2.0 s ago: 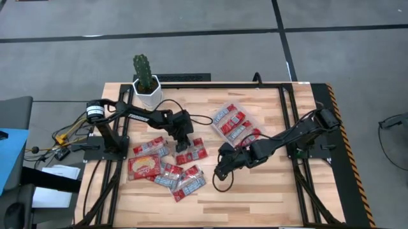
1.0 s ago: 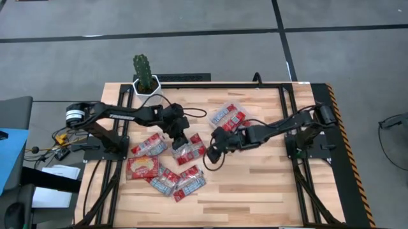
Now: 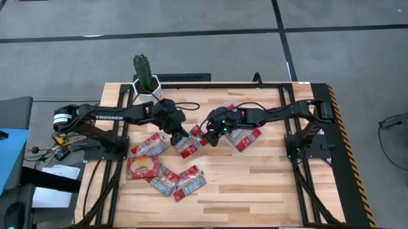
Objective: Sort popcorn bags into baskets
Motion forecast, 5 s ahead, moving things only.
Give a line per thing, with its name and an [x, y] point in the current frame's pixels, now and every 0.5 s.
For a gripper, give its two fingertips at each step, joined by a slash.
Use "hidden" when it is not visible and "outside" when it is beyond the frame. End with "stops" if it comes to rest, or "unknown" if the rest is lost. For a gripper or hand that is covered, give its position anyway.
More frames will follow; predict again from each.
red and blue popcorn bag: [191, 142] [193, 141] [194, 138] [204, 132] [238, 120] [245, 134] stops
red and blue popcorn bag: [149, 147] [149, 147] [149, 147] [149, 147] [149, 147] [149, 147] [149, 147] [149, 147] [149, 147] [153, 152] [159, 156]
robot's left gripper: [189, 136]/[189, 136] [191, 134]/[191, 134] [193, 132]/[193, 132] [194, 131]/[194, 134] [193, 132]/[194, 138] [195, 131]/[196, 136] [195, 129]/[196, 135] [173, 128]/[176, 135] [151, 135]/[156, 142] [147, 139]/[153, 144] [157, 152]/[159, 154]
robot's right gripper: [201, 137]/[206, 129] [201, 137]/[204, 129] [202, 135]/[202, 134] [211, 126]/[211, 126] [248, 115]/[248, 115] [249, 126]/[249, 126] [249, 128]/[251, 126] [246, 123]/[250, 118] [247, 126]/[251, 121] [242, 129]/[245, 124] [242, 132]/[245, 127]

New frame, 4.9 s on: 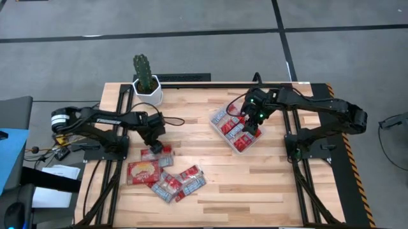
red and blue popcorn bag: [157, 157] [169, 153] [181, 141] [193, 129] [198, 125] [201, 124] [202, 123] [223, 111] [230, 113] [228, 116] [228, 117]
robot's left gripper: [154, 151]/[157, 154] [170, 146]/[170, 146] [186, 132]/[186, 132] [195, 119]/[195, 119] [197, 116]/[197, 116] [199, 115]/[199, 115] [199, 116]/[200, 117] [195, 119]/[198, 124] stops
robot's right gripper: [242, 132]/[245, 126] [231, 129]/[233, 124] [223, 121]/[226, 116] [212, 122]/[216, 117] [210, 121]/[213, 116] [210, 121]/[213, 117] [212, 119]/[212, 119] [233, 103]/[233, 103] [239, 108]/[239, 108] [235, 111]/[235, 111] [235, 109]/[238, 107]

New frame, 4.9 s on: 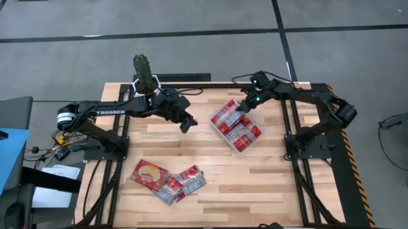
red popcorn bag with yellow picture: [149, 175] [149, 175] [149, 175] [150, 177] [158, 172] [175, 151] [189, 133] [193, 127] [198, 120] [200, 118] [218, 118]
red and blue popcorn bag: [165, 187] [165, 187] [165, 187] [167, 188] [172, 187] [177, 181] [178, 177] stops
red and blue popcorn bag: [187, 183] [187, 183] [187, 183] [188, 183] [191, 183] [196, 183] stops
robot's left gripper: [193, 117]/[197, 123] [170, 141]/[173, 148] [158, 162]/[157, 171] [152, 166]/[151, 173] [159, 166]/[159, 166] [176, 141]/[176, 141] [189, 122]/[189, 122] [193, 114]/[193, 114] [194, 110]/[194, 110] [197, 112]/[197, 112] [194, 113]/[195, 115]
robot's right gripper: [235, 110]/[236, 109] [239, 104]/[243, 100] [235, 108]/[237, 103] [234, 109]/[237, 104] [232, 109]/[235, 105] [223, 115]/[225, 112] [214, 118]/[217, 113] [212, 117]/[215, 112] [210, 118]/[213, 113] [208, 119]/[209, 117] [221, 114]/[221, 114]

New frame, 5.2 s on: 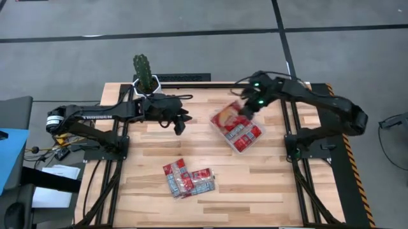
red popcorn bag with yellow picture: [229, 117] [245, 131] [245, 132] [245, 133] stops
red and blue popcorn bag: [178, 177] [178, 177] [178, 177] [178, 177] [178, 177] [180, 179] [188, 181] [192, 168] [196, 156] [198, 152] [199, 149]
robot's left gripper: [189, 112]/[192, 117] [187, 114]/[190, 120] [184, 120]/[187, 127] [171, 147]/[173, 155] [164, 158]/[167, 165] [170, 163]/[172, 171] [175, 169]/[175, 172] [180, 156]/[180, 156] [187, 144]/[187, 145] [192, 140]/[192, 140] [193, 136]/[193, 136]
robot's right gripper: [237, 114]/[237, 114] [253, 125]/[253, 125] [250, 131]/[254, 128] [251, 126]/[256, 122] [251, 124]/[256, 120] [248, 126]/[253, 122] [243, 129]/[247, 125] [232, 135]/[233, 131] [215, 139]/[216, 134] [207, 140]/[209, 135] [200, 142]/[201, 136]

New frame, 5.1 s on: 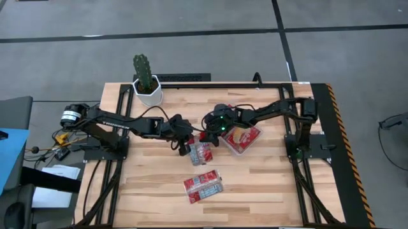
red and blue popcorn bag: [200, 148] [198, 143] [214, 119] [224, 111] [224, 116] stops
robot's left gripper: [193, 135]/[193, 135] [194, 131]/[194, 131] [183, 104]/[185, 107] [179, 106]/[183, 111] [179, 106]/[183, 111] [179, 109]/[183, 114] [183, 130]/[185, 135] [194, 167]/[195, 174] [196, 176]/[199, 187] [193, 176]/[197, 186] [197, 181]/[197, 182]
robot's right gripper: [199, 142]/[199, 137] [198, 136]/[198, 136] [214, 108]/[214, 108] [230, 106]/[230, 106] [227, 114]/[229, 113] [231, 116]/[235, 113] [238, 108]/[242, 104] [238, 123]/[241, 118] [239, 132]/[242, 127] [240, 142]/[243, 137] [240, 144]/[243, 139]

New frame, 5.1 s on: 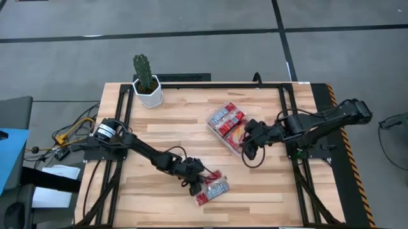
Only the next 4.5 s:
red and blue popcorn bag: [210, 188] [204, 179] [199, 171] [197, 167] [197, 167] [199, 165] [199, 164] [202, 156] [222, 138] [240, 132]
robot's left gripper: [197, 180]/[197, 181] [197, 169]/[197, 169] [194, 164]/[194, 164] [193, 163]/[193, 163] [193, 161]/[193, 161] [194, 158]/[194, 158] [193, 157]/[193, 157] [195, 155]/[195, 155] [188, 136]/[191, 140] [187, 132]/[189, 137]
robot's right gripper: [240, 146]/[243, 141] [230, 165]/[232, 159] [216, 166]/[218, 159] [213, 156]/[215, 147] [213, 153]/[213, 143] [208, 161]/[208, 152] [209, 163]/[208, 156] [210, 158]/[210, 158] [232, 131]/[232, 131] [257, 124]/[257, 124]

